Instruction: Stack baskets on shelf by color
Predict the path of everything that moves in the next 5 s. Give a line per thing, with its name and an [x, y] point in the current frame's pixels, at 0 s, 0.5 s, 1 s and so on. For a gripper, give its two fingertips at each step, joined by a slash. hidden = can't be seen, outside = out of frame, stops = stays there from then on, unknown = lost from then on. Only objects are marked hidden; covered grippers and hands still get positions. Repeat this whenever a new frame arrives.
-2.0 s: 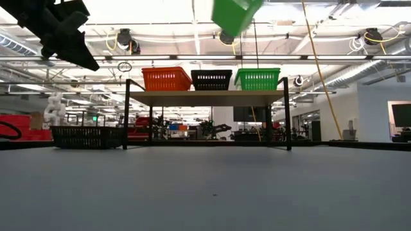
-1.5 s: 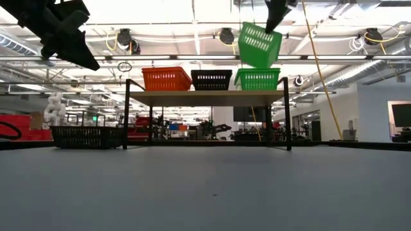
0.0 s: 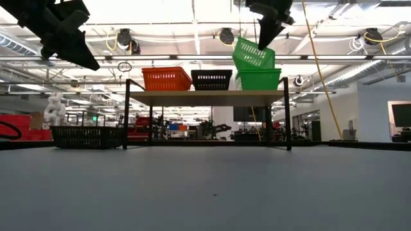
green plastic basket: [254, 59] [250, 58] [254, 65] [257, 71] [259, 74] stops
robot's left gripper: [99, 69]/[101, 68] [99, 69]/[101, 68] [99, 69]/[101, 68] [99, 69]/[101, 68] [99, 69]/[101, 68] [90, 73]/[91, 73] [89, 71]/[91, 70] [86, 76]/[87, 75] [87, 75]/[88, 74] [87, 74]/[88, 74] [91, 92]/[93, 93]
robot's right gripper: [261, 53]/[261, 53] [258, 53]/[258, 53] [266, 55]/[266, 55] [271, 57]/[271, 57] [252, 48]/[254, 47] [158, 48]/[160, 42] [84, 97]/[88, 88] [97, 120]/[103, 107] [99, 129]/[104, 118] [104, 140]/[107, 132] [133, 69]/[132, 70]

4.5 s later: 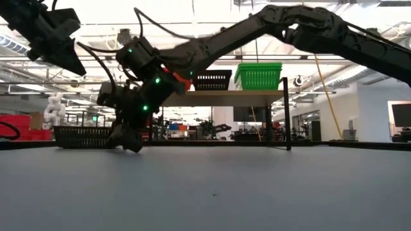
black plastic basket: [87, 137] [87, 137] [87, 137] [84, 137] [78, 131] [85, 107] [101, 129] [107, 137] [145, 97] [192, 47] [209, 62]
robot's left gripper: [87, 74]/[88, 74] [91, 92]/[93, 93] [94, 116]/[97, 119] [91, 133]/[90, 135] [90, 130]/[90, 130] [47, 102]/[47, 102] [65, 129]/[62, 130] [79, 127]/[70, 128] [104, 76]/[94, 74] [98, 62]/[93, 57] [101, 64]/[98, 60]
robot's right gripper: [104, 140]/[107, 132] [133, 69]/[132, 70] [227, 16]/[224, 20] [251, 25]/[247, 29] [255, 49]/[250, 52] [208, 74]/[203, 74] [138, 83]/[131, 78] [138, 138]/[130, 129] [152, 70]/[152, 70] [203, 8]/[203, 8] [211, 59]/[211, 59]

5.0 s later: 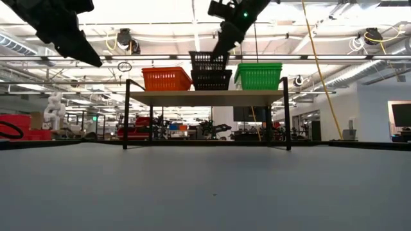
black plastic basket: [209, 62] [210, 66] [211, 69] [211, 71] [211, 78] stops
orange plastic basket: hidden hidden hidden hidden hidden hidden hidden [125, 3] [167, 40] [171, 53] [167, 71]
robot's left gripper: [101, 64]/[98, 60] [101, 63]/[97, 58] [78, 54]/[73, 46] [62, 64]/[57, 57] [64, 64]/[59, 58] [66, 64]/[63, 57] [82, 37]/[79, 31] [73, 35]/[74, 32] [72, 46]/[75, 45] [72, 53]/[75, 53] [73, 53]/[75, 52]
robot's right gripper: [211, 59]/[211, 59] [212, 59]/[214, 57] [145, 28]/[145, 27] outside outside outside outside [138, 11]/[138, 11] [167, 37]/[167, 37] [174, 51]/[174, 51] [170, 60]/[173, 60]

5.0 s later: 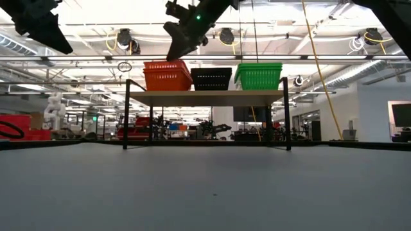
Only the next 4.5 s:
robot's left gripper: [73, 53]/[75, 52] [99, 35]/[100, 32] [109, 35]/[107, 30] [97, 52]/[94, 47] stops
robot's right gripper: [170, 60]/[173, 60] outside outside [324, 28]/[321, 30] [326, 45]/[323, 47] [325, 50]/[323, 51] stops

